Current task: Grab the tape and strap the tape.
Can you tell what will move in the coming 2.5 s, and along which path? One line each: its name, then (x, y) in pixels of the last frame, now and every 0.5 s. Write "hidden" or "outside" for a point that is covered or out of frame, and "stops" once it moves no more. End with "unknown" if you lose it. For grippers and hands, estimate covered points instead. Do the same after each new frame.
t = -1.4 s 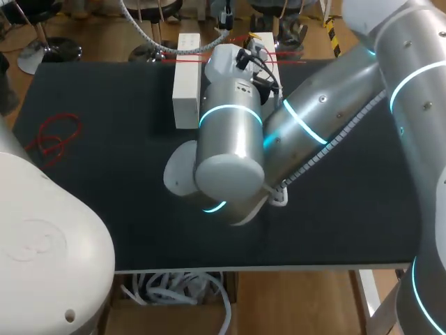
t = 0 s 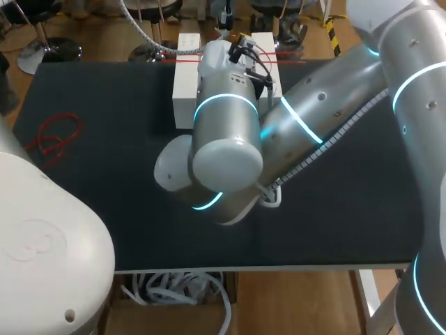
red cord piece: (251, 53) (251, 52) (250, 48) (239, 66) (153, 85) (88, 98)
robot's left gripper: (225, 32) (225, 32) (225, 32) (216, 37) (133, 55) (63, 71)
robot's right gripper: (241, 39) (240, 41) (256, 37) (289, 32) stops

